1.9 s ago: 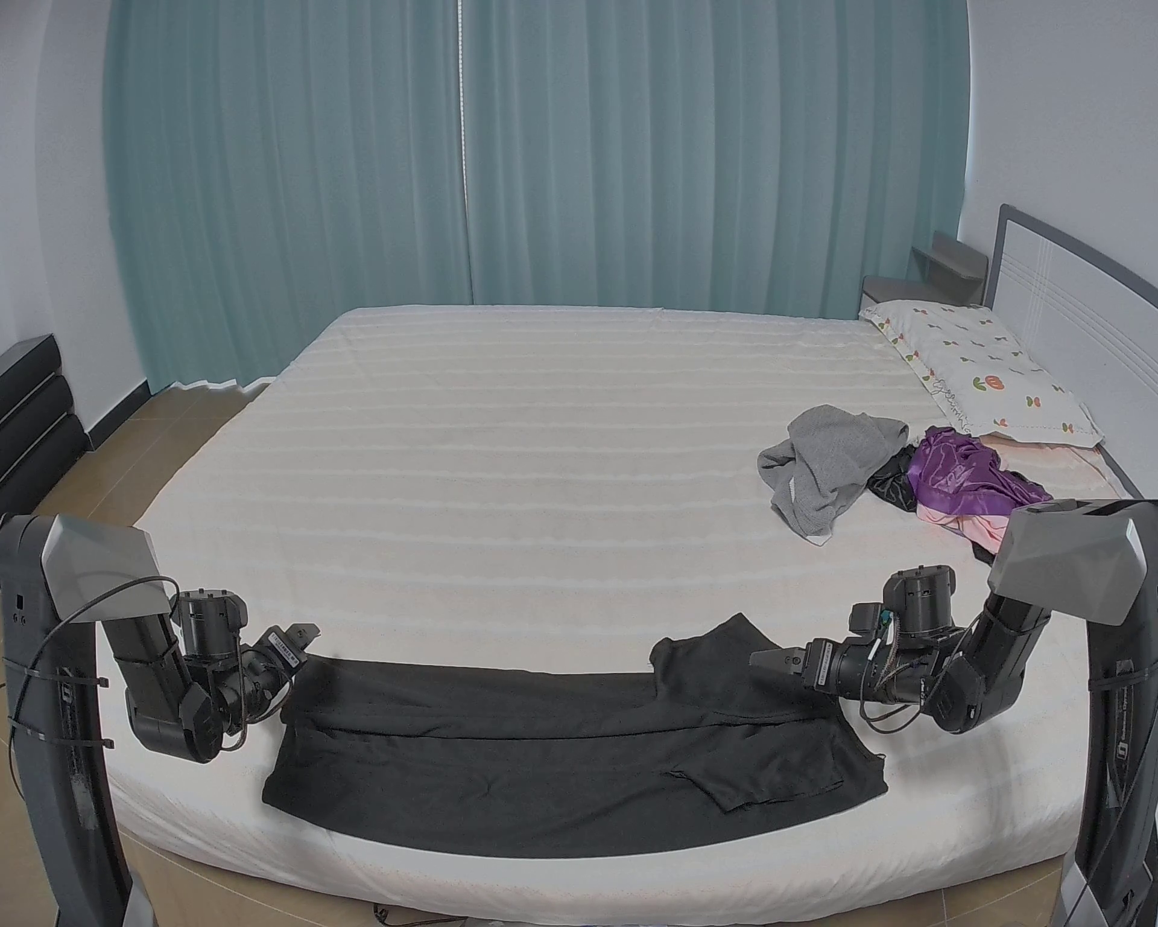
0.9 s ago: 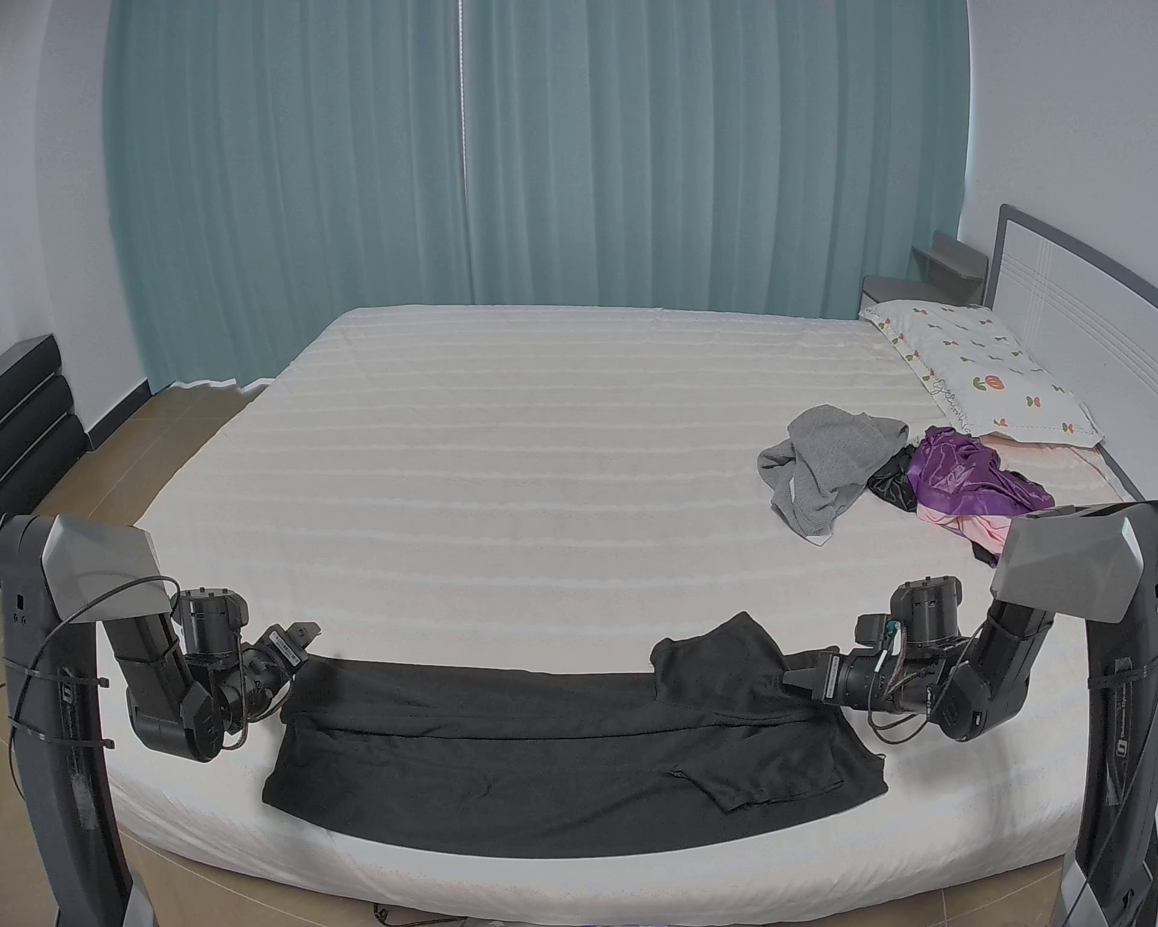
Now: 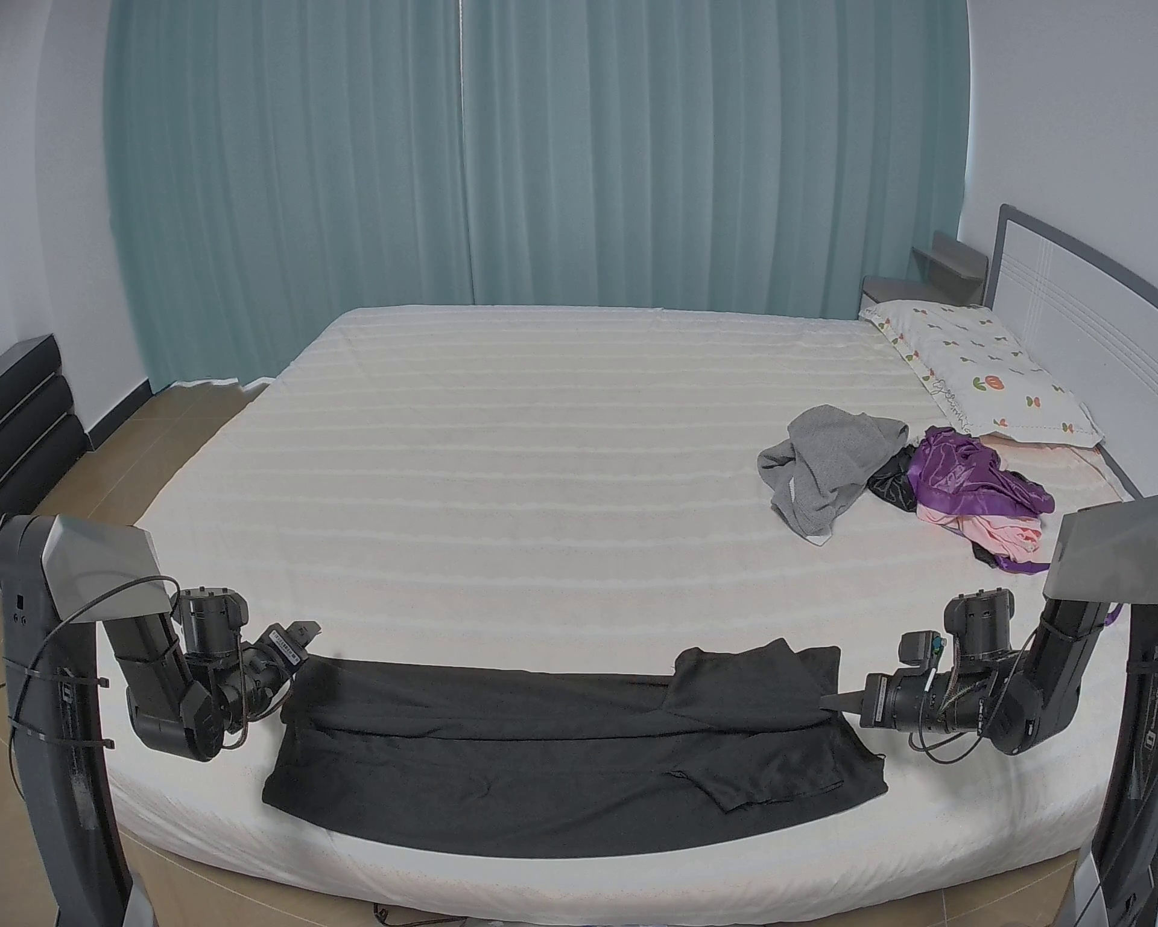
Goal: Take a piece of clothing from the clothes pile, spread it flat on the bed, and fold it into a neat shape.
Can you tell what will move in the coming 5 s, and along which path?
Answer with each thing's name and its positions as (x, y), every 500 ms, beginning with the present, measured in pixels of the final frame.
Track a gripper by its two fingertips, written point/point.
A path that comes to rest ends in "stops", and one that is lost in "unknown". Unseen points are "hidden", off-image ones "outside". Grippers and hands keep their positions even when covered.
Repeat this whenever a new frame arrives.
black shirt: (572, 751) (572, 751) (572, 751) (572, 751) (572, 751) (572, 751) (572, 751) (572, 751) (570, 741) (566, 714) (565, 713)
robot's left gripper: (271, 676)/(315, 629) (271, 679)/(315, 632) (267, 721)/(317, 678) (279, 715)/(316, 687) (287, 685)/(291, 683) (289, 678)/(292, 676) (289, 679)/(292, 676) (288, 678)/(291, 676) (287, 649)/(290, 646) (276, 566)/(279, 564) (273, 568)/(276, 566)
robot's right gripper: (823, 702)/(825, 703) (815, 708)/(833, 711) (800, 687)/(853, 716) (800, 686)/(855, 718) (797, 691)/(856, 723) (787, 672)/(845, 711) (785, 687)/(845, 723) (816, 702)/(820, 704) (820, 650)/(824, 653) (819, 562)/(823, 565) (819, 563)/(823, 566)

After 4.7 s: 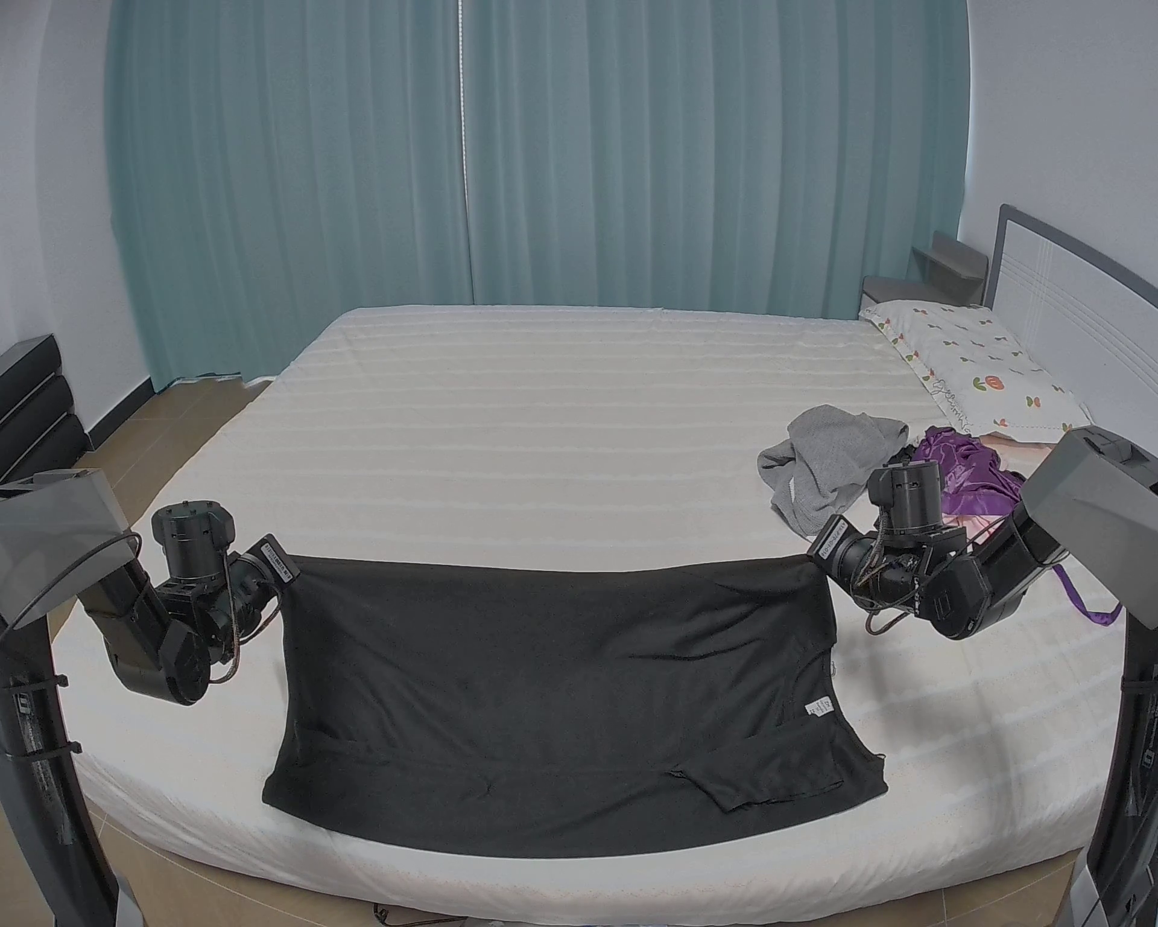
black shirt: (565, 702) (566, 721) (569, 740) (572, 751) stops
robot's left gripper: (274, 560)/(276, 558) (272, 583)/(275, 580) (271, 664)/(274, 662) (280, 712)/(286, 709) (257, 701)/(312, 663) (260, 670)/(312, 629) (239, 712)/(301, 680) (230, 754)/(297, 740) (211, 773)/(278, 764) (198, 713)/(253, 682) (275, 666)/(332, 631)
robot's right gripper: (818, 557)/(821, 560) (823, 574)/(827, 577) (831, 677)/(835, 679) (821, 711)/(836, 717) (803, 652)/(861, 686) (812, 639)/(862, 681) (815, 654)/(865, 695) stops

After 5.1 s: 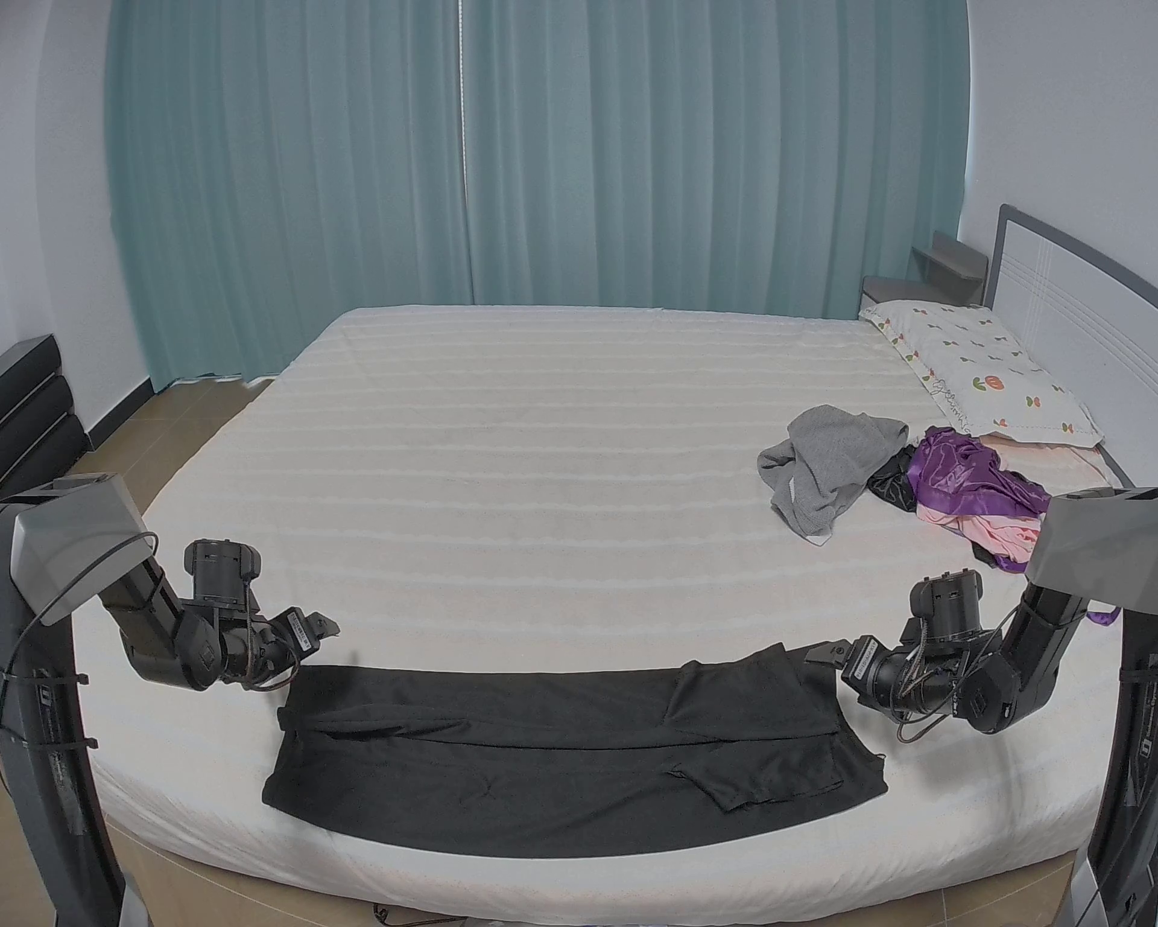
robot's left gripper: (280, 666)/(338, 632) (309, 664)/(314, 661) (296, 639)/(298, 637) (292, 645)/(294, 642) (293, 648)/(296, 645) (293, 645)/(295, 643) (293, 647)/(296, 644) (279, 654)/(313, 623) (309, 648)/(358, 599) (354, 699)/(416, 660) (339, 728)/(410, 702)
robot's right gripper: (810, 659)/(860, 699) (806, 652)/(857, 692) (804, 636)/(853, 675) (799, 628)/(848, 665) (818, 639)/(821, 641) (821, 634)/(830, 641) (804, 619)/(848, 659) (805, 623)/(848, 663) (806, 626)/(850, 666) stops

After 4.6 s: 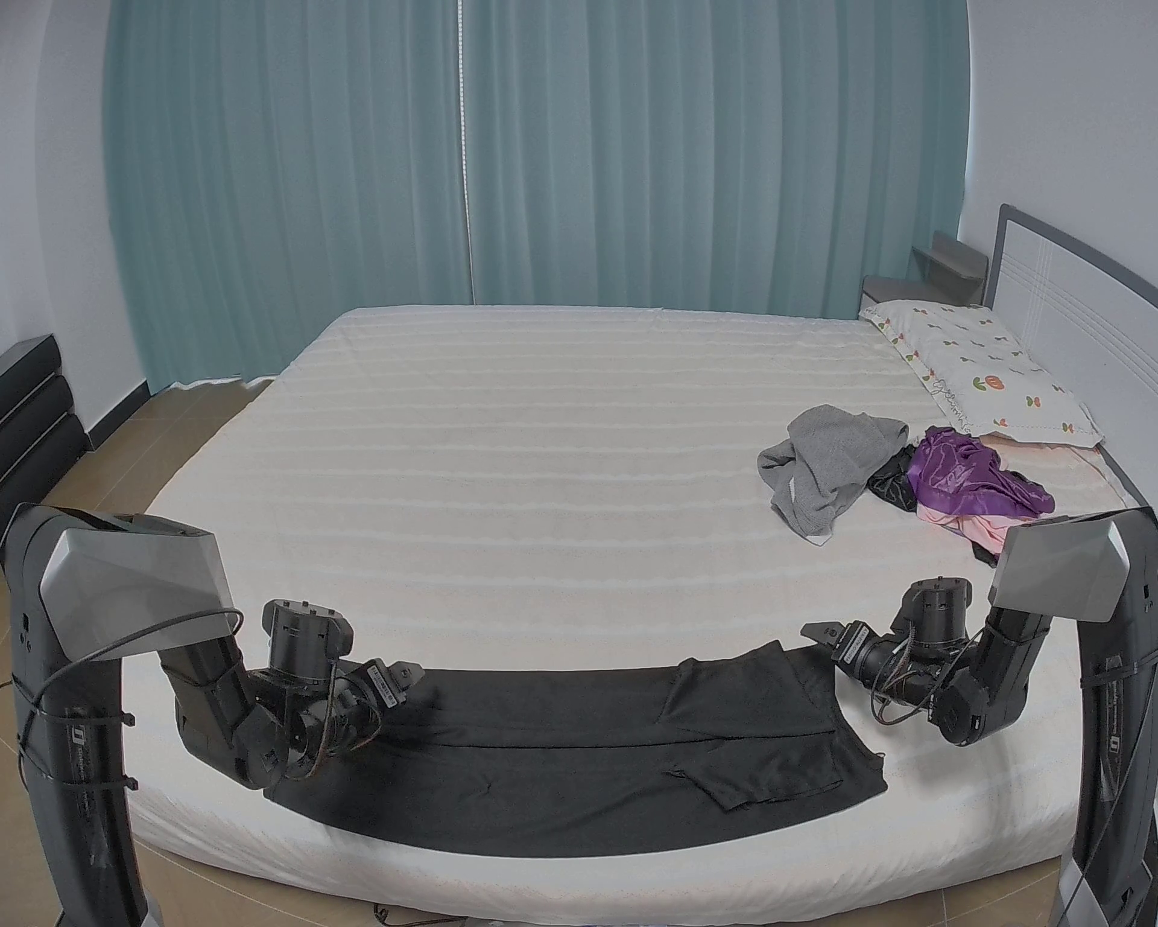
black shirt: (570, 750) (570, 750) (570, 750) (570, 750) (570, 750) (570, 750) (570, 750) (572, 742) (574, 719) (575, 710) (575, 710)
robot's left gripper: (353, 709)/(416, 672) (334, 736)/(407, 713) (305, 726)/(379, 704) (262, 697)/(332, 672) (287, 728)/(293, 727) (282, 727)/(288, 726) (257, 723)/(325, 698) (272, 717)/(335, 683) (278, 710)/(339, 676) (279, 660)/(340, 637) (287, 693)/(349, 680)

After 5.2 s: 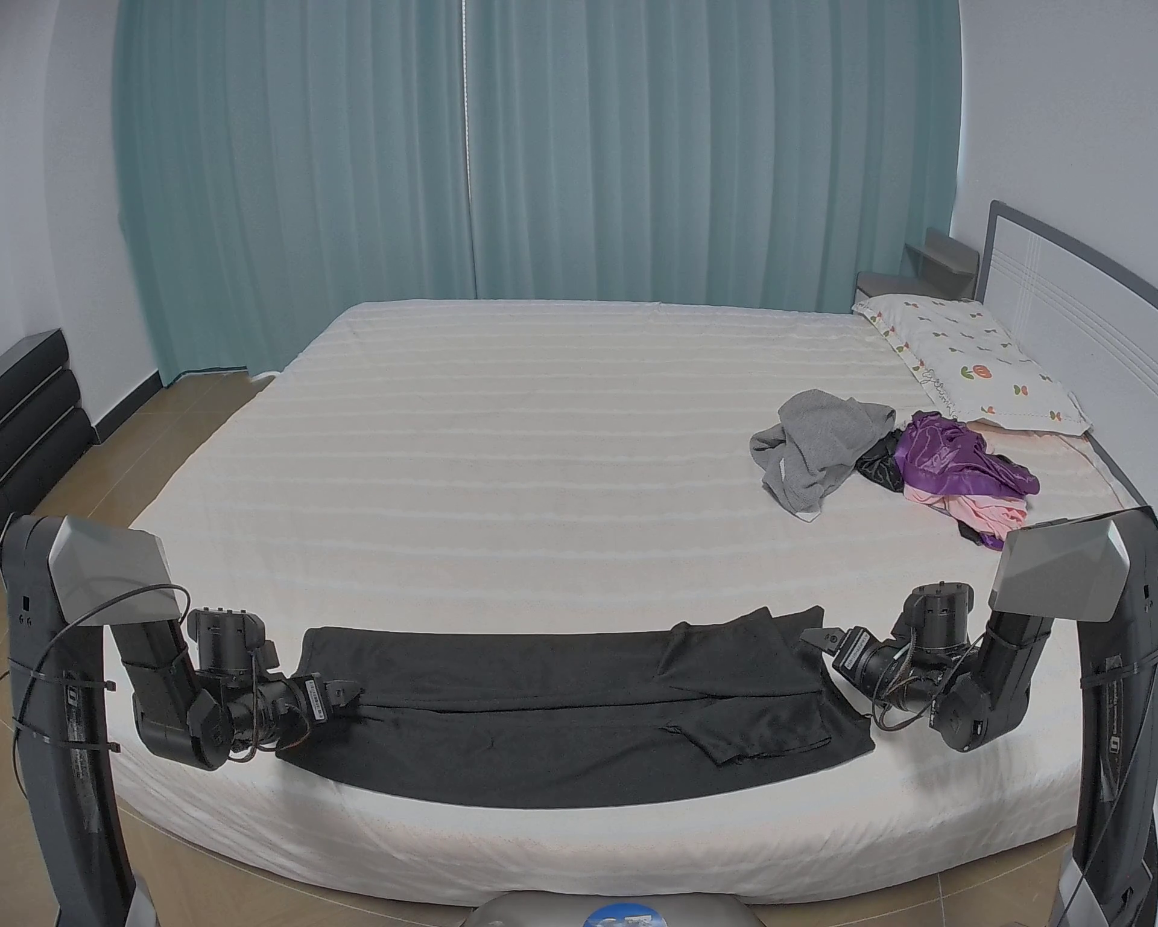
black shirt: (575, 710) (574, 710) (569, 708) (564, 707) (563, 698) (565, 688) (558, 688) (522, 689) (476, 690) (445, 690) (427, 691)
robot's left gripper: (294, 701)/(357, 689) (315, 694)/(321, 693) (297, 674)/(303, 673) (281, 663)/(287, 662) (287, 667)/(293, 666) (300, 661)/(306, 660) (313, 653)/(318, 651) (336, 630)/(342, 628) (381, 617)/(388, 616) (447, 600)/(455, 599) (471, 617)/(485, 615)

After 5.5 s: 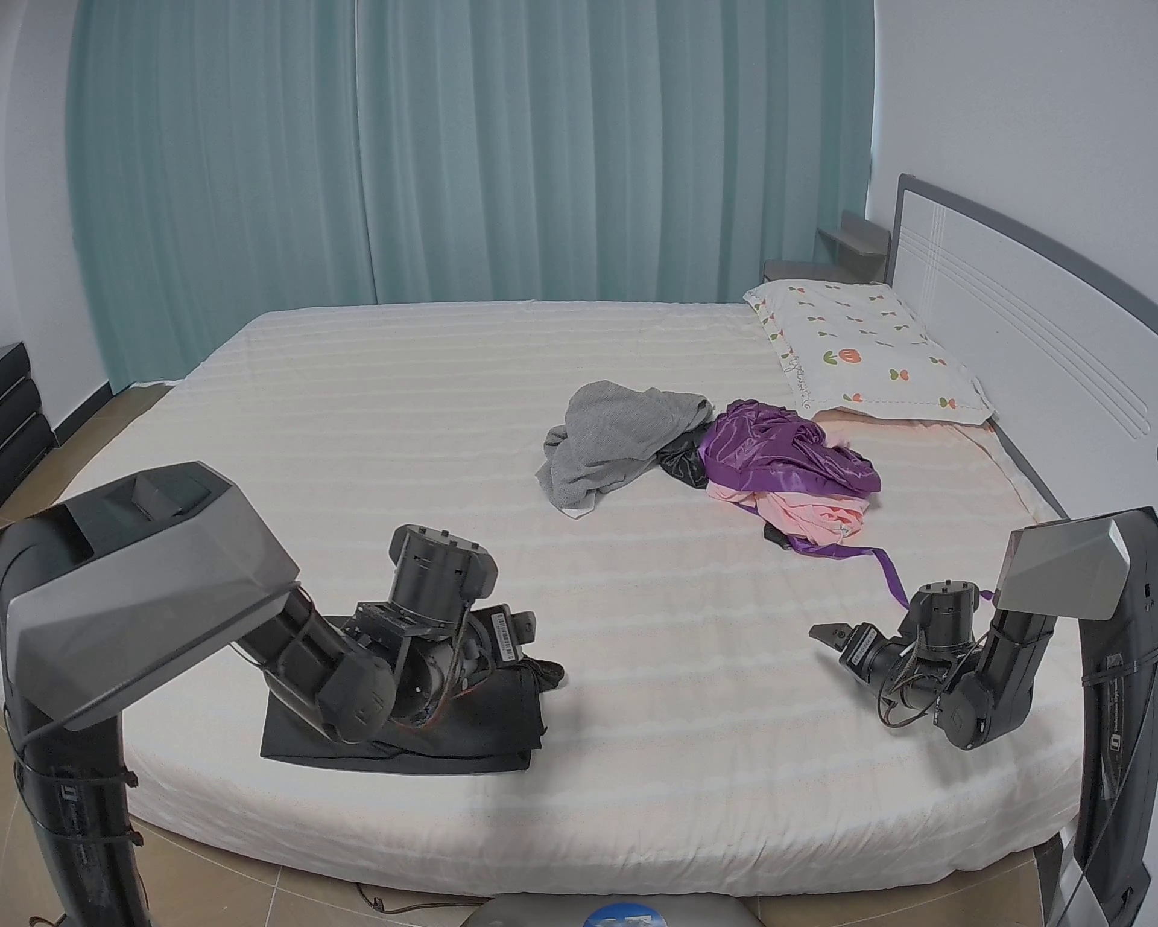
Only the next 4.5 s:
black shirt: (409, 692) (406, 692) (445, 694) (510, 698) (579, 702) (599, 708) (615, 712) stops
robot's left gripper: (436, 637)/(522, 619) (386, 680)/(448, 630) (353, 700)/(396, 643) (354, 712)/(397, 657) stops
robot's right gripper: (814, 632)/(856, 672) (814, 633)/(856, 673) (814, 633)/(856, 673) (813, 633)/(856, 673) (810, 632)/(853, 672) (770, 656)/(816, 690) (737, 692)/(790, 714) (732, 708)/(780, 725) (773, 718)/(777, 719) (753, 714)/(802, 729)

